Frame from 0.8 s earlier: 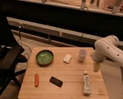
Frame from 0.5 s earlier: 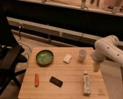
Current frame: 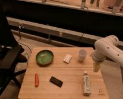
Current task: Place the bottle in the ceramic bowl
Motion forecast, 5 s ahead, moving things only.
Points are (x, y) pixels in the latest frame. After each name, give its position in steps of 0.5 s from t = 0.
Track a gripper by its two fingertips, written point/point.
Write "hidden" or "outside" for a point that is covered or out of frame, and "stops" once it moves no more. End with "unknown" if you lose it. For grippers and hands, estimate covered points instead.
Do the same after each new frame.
robot's right gripper: (95, 71)/(92, 57) (95, 71)/(92, 57) (95, 71)/(92, 57) (95, 72)/(91, 58) (94, 73)/(90, 59) (93, 75)/(89, 61) (92, 76)/(88, 62) (91, 77)/(87, 64) (90, 78)/(86, 65) (90, 79)/(86, 66) (90, 80)/(86, 67)

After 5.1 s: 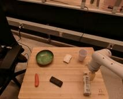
plastic bottle with white label: (87, 84) (86, 84) (86, 84) (85, 84) (85, 83) (84, 83) (83, 83) (83, 83) (82, 82) (81, 81) (80, 80)
robot's right gripper: (90, 80)/(86, 67) (93, 86)/(84, 74) (92, 87)/(82, 76) (92, 86)/(83, 75) (90, 84)/(84, 78) (88, 81)/(86, 79) (88, 80)/(86, 78) (88, 80)/(86, 77) (88, 79)/(86, 77) (88, 78)/(86, 76) (89, 80)/(85, 75)

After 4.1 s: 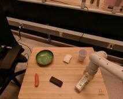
plastic bottle with white label: (82, 82) (81, 81) (80, 79) (79, 78) (78, 76) (77, 75) (76, 73) (75, 72) (74, 70) (73, 69) (72, 67)
robot's right gripper: (88, 79)/(86, 77) (88, 79)/(86, 76) (89, 80)/(85, 75) (89, 79)/(85, 74) (89, 79)/(85, 74) (89, 79)/(85, 74) (89, 79)/(85, 74) (89, 78)/(85, 74) (86, 73)/(85, 72) (80, 66)/(79, 65) (76, 64)/(75, 63)

